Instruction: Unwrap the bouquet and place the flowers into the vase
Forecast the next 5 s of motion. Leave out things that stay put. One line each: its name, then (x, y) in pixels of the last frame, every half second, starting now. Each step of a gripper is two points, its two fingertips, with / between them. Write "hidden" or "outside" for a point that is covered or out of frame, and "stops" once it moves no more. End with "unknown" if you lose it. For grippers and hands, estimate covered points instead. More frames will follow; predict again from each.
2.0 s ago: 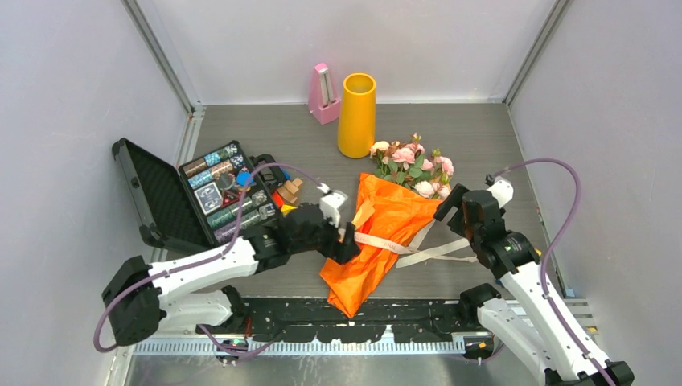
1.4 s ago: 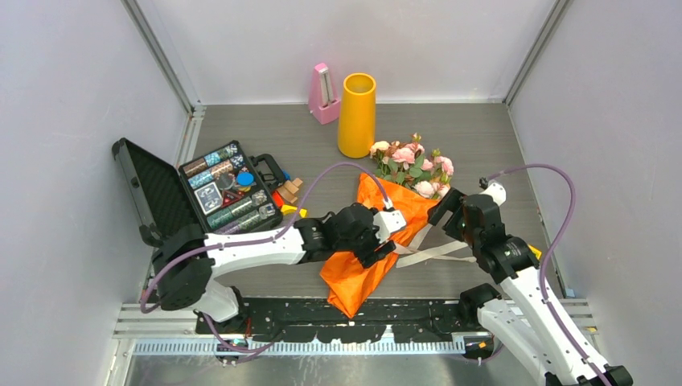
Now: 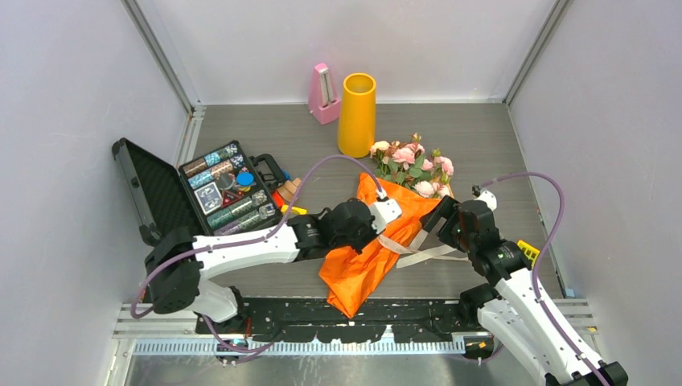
orange wrapping paper: (376, 235) (376, 235) (376, 235) (376, 235) (376, 235) (376, 235) (377, 232) (378, 226) (379, 219) stops
cream ribbon: (413, 248) (390, 241) (372, 239) stops
bunch of pink flowers: (403, 188) (403, 188) (403, 188) (403, 188) (403, 188) (403, 188) (404, 186) (408, 183) (412, 180) stops
pink rose stem: (395, 179) (395, 179) (395, 179) (395, 179) (395, 179) (395, 179) (397, 178) (401, 175) (405, 172) stops
robot's left gripper: (373, 231)/(373, 232) (315, 198)/(316, 198) (263, 205)/(263, 205) (252, 218)/(276, 210) (298, 237)/(320, 236) (323, 252)/(342, 249) (340, 253)/(343, 253) (348, 240)/(348, 240) (351, 223)/(352, 222) (334, 207)/(352, 208) (311, 231)/(331, 229)
robot's right gripper: (422, 219)/(445, 232) (415, 224)/(438, 237) (407, 227)/(427, 241) (403, 226)/(423, 240) (404, 226)/(423, 240) (407, 227)/(424, 240) (408, 228)/(423, 239) (416, 224)/(427, 234) (414, 213)/(425, 223) (418, 201)/(437, 215) (426, 204)/(450, 217)

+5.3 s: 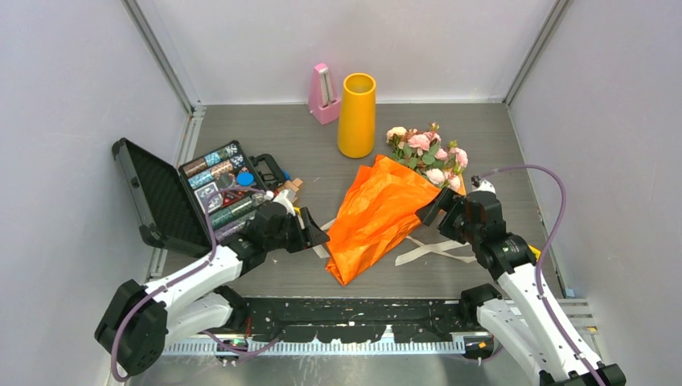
orange wrapping paper: (382, 215) (382, 215) (383, 215) (390, 219) (399, 224) (408, 231) (410, 237) stops
robot's left gripper: (313, 241)/(327, 237) (324, 244)/(332, 241) (335, 239)/(336, 239) (362, 252)/(363, 252) (382, 287)/(382, 288) (381, 281)/(390, 305) (366, 252)/(384, 275) (333, 250)/(358, 257) (334, 248)/(352, 253) (341, 250)/(345, 251) (340, 248)/(343, 249)
robot's right gripper: (418, 212)/(441, 224) (415, 213)/(437, 224) (413, 213)/(435, 224) (414, 203)/(435, 215) (419, 185)/(440, 196) (417, 189)/(439, 201) (411, 220)/(432, 230) (416, 253)/(438, 269) (419, 248)/(441, 267) (418, 239)/(434, 251) (385, 261)/(402, 268)

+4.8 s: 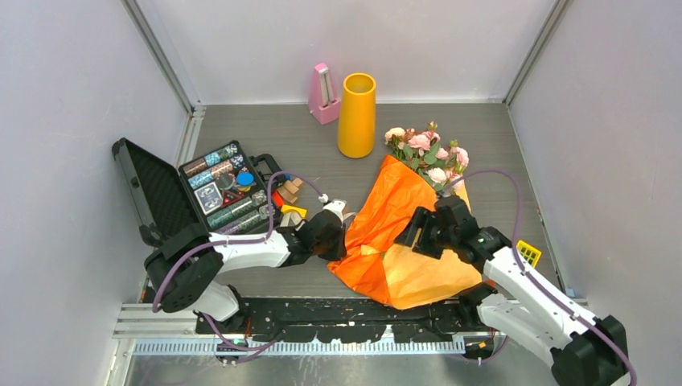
orange wrapping paper: (408, 241) (408, 241) (408, 242) (408, 242) (408, 242) (408, 242) (408, 242) (393, 230) (387, 227) stops
robot's left gripper: (341, 249)/(345, 250) (338, 247)/(341, 247) (328, 236)/(347, 243) (347, 241)/(362, 257) (358, 253)/(366, 264) (365, 259)/(365, 260) (348, 243)/(349, 243) (317, 233)/(318, 233) (303, 231)/(304, 231) (293, 216)/(304, 217) (320, 218)/(335, 221)
robot's right gripper: (396, 241)/(412, 248) (391, 271)/(407, 278) (395, 268)/(414, 279) (408, 229)/(430, 243) (415, 224)/(435, 239) (415, 226)/(435, 241) (417, 228)/(437, 243) (416, 236)/(435, 251) (419, 241)/(439, 256) (420, 241)/(440, 255) (418, 231)/(439, 245)

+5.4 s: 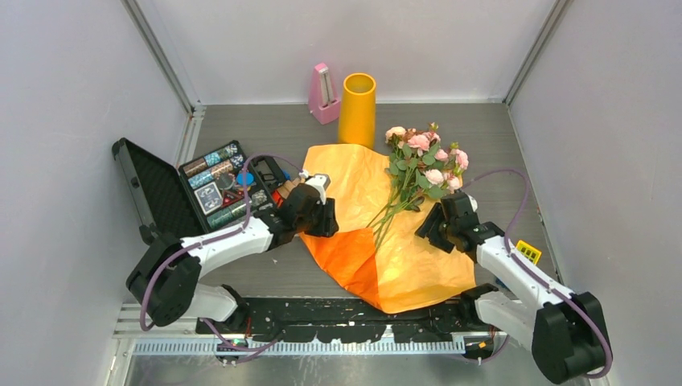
orange wrapping paper: (385, 226) (385, 226) (385, 226) (384, 227) (382, 228) (382, 229) (380, 232) (374, 238) stops
robot's left gripper: (324, 224)/(336, 226) (310, 230)/(320, 231) (304, 228)/(320, 229) (289, 193)/(319, 197) (259, 189)/(290, 190) stops
robot's right gripper: (417, 233)/(431, 241) (420, 228)/(432, 237) (421, 223)/(436, 234) (395, 226)/(410, 237) (364, 264)/(378, 273) (345, 266)/(357, 268) (330, 300)/(341, 293) (314, 328)/(327, 315) (324, 290)/(341, 277) (315, 287)/(331, 277) (304, 292)/(318, 280)

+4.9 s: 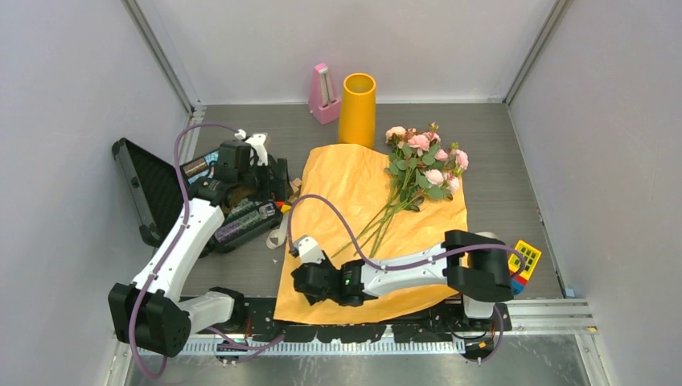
pink rose stem: (408, 171) (408, 171) (408, 171) (408, 171) (408, 171) (408, 171) (408, 171) (408, 171) (409, 171) (418, 159) (410, 111)
robot's right gripper: (307, 289)/(321, 278) (307, 294)/(320, 282) (309, 274)/(328, 261) (384, 188)/(405, 191) (406, 174)/(423, 180) (403, 174)/(416, 178) (403, 171)/(414, 174) (404, 170)/(412, 172) (408, 171)/(408, 171) (419, 152)/(419, 153) (420, 126)/(421, 126)

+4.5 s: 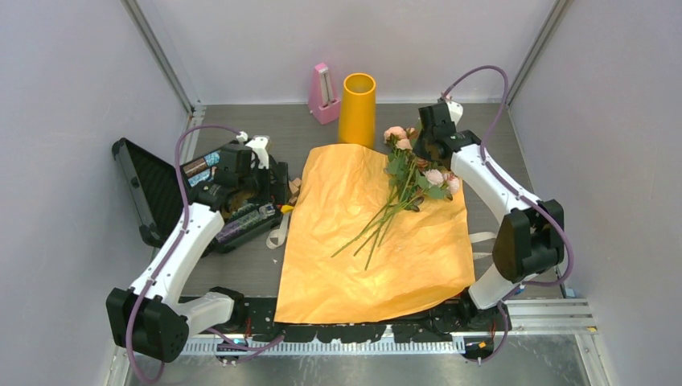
pink rose stem: (419, 158) (409, 106) (400, 54) (386, 10) (382, 10) (372, 31) (368, 47) (367, 56) (367, 62) stops
robot's right gripper: (420, 151)/(421, 152) (418, 120)/(418, 120) (398, 48)/(399, 48) outside outside (368, 16)/(368, 16) (366, 48)/(366, 48) (365, 62)/(366, 62) (364, 69)/(367, 69) (360, 73)/(371, 72) (354, 82)/(377, 79)

